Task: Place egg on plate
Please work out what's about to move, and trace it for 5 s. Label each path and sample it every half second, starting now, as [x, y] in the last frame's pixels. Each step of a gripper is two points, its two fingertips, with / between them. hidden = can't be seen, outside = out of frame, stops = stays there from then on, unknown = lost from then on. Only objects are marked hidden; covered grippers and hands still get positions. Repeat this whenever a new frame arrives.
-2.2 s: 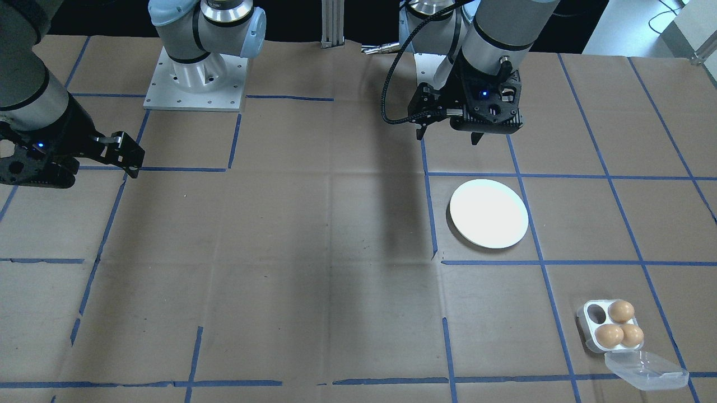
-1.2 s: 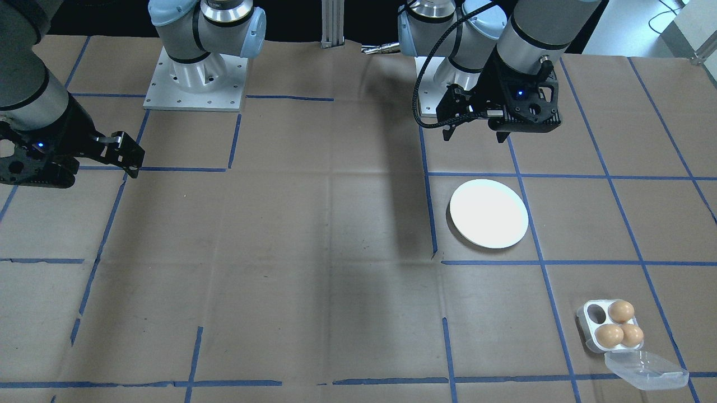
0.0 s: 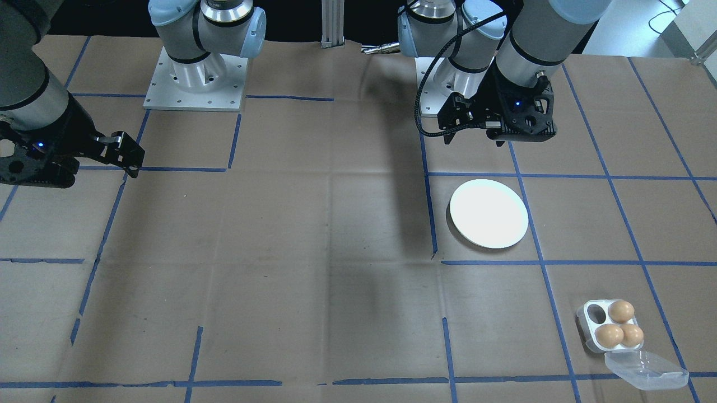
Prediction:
brown egg: [621, 310] [621, 310] [621, 310] [621, 310] [621, 310] [621, 310] [621, 310] [622, 311] [624, 312] [622, 307] [615, 293]
robot's left gripper: [500, 143]/[452, 141] [572, 172]/[527, 170] [632, 228]/[589, 226] [642, 263]/[603, 265] [646, 284]/[608, 287] [646, 301]/[608, 303] [644, 305]/[608, 307] [638, 309]/[609, 310] [632, 310]/[615, 311] [630, 310]/[620, 311] [631, 309]/[626, 309]

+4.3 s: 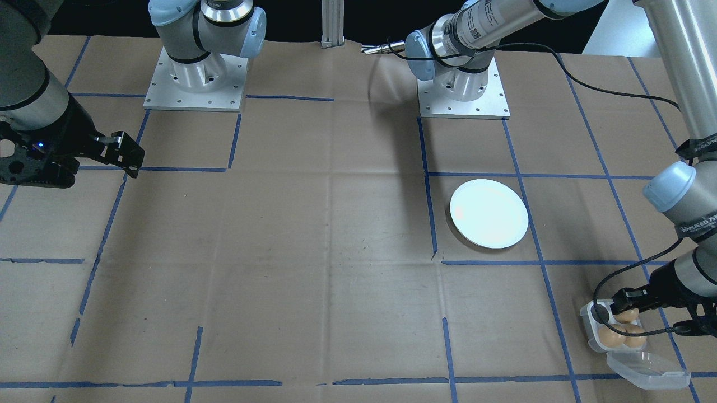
brown egg: [625, 312] [618, 298] [610, 284] [601, 269] [545, 233] [500, 210] [492, 226] [496, 231] [505, 233] stops
robot's left gripper: [631, 311]/[619, 311] [629, 310]/[623, 311] [635, 300]/[631, 300] [599, 266]/[597, 266] [528, 220]/[525, 220] [516, 203]/[489, 204] [526, 207]/[495, 208] [584, 243]/[546, 238] [640, 293]/[599, 269] [654, 329]/[619, 293] [655, 341]/[624, 302]

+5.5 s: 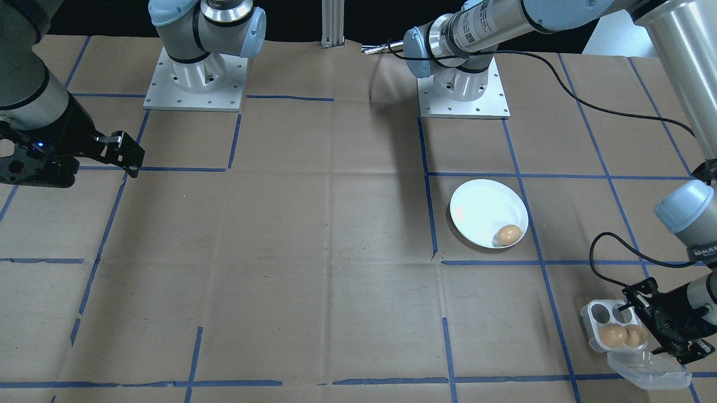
brown egg: [634, 335] [634, 335] [634, 335] [634, 335] [634, 334] [633, 334] [635, 316] [637, 288] [602, 255] [536, 216] [497, 200]
robot's left gripper: [655, 349]/[625, 311] [647, 347]/[622, 314] [647, 348]/[622, 314] [649, 349]/[622, 316] [645, 349]/[621, 319] [633, 337]/[629, 332] [638, 332]/[638, 332] [650, 300]/[650, 300] [606, 240]/[606, 240] [528, 203]/[528, 203] [501, 202]/[489, 194]

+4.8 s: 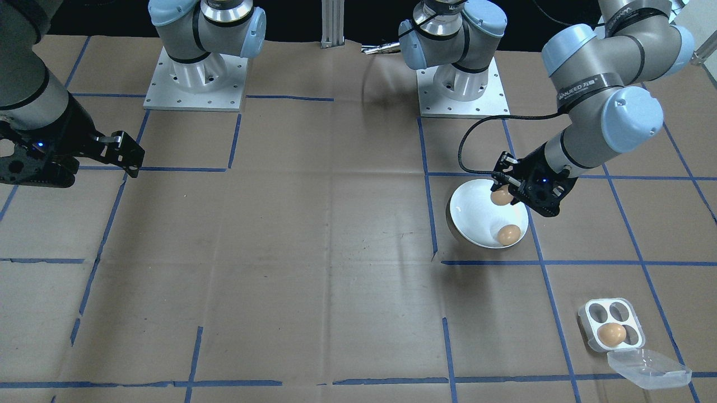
brown egg: [502, 196] [491, 205] [489, 211] [493, 214] [498, 218] stops
robot's left gripper: [505, 197]/[504, 196] [505, 207]/[479, 189] [511, 208]/[478, 187] [561, 234]/[522, 214] [612, 273]/[569, 266] [630, 321]/[594, 324] [629, 331]/[595, 335] [630, 328]/[600, 333] [629, 328]/[599, 333] [618, 331]/[603, 333] [612, 332]/[609, 333]

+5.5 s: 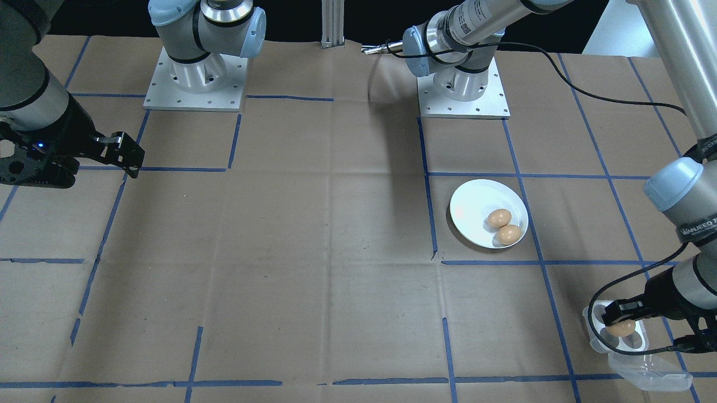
brown egg: [621, 326] [576, 286] [532, 247] [488, 209] [483, 229] [478, 231] [474, 230] stops
robot's left gripper: [616, 320]/[615, 320] [591, 287]/[590, 287] [528, 233]/[527, 233] [499, 203]/[476, 204] [502, 199]/[470, 200] [512, 185]/[479, 185] [530, 157]/[490, 156] [547, 146]/[497, 141] [530, 143]/[474, 132] [533, 161]/[476, 147] [536, 163]/[479, 154]

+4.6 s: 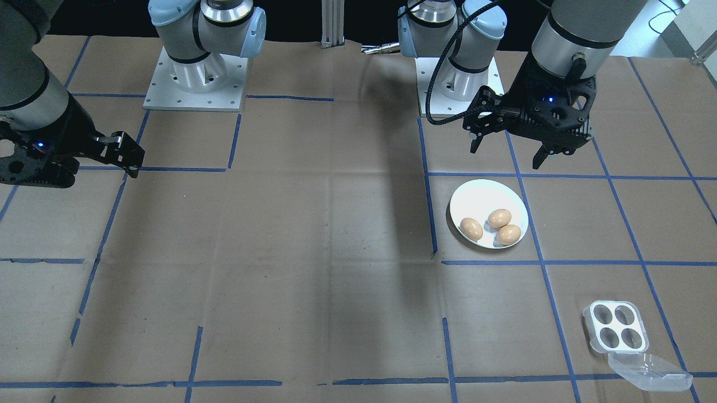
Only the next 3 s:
robot's left gripper: [533, 163]/[476, 149] [540, 164]/[483, 155] [542, 166]/[487, 159] stops

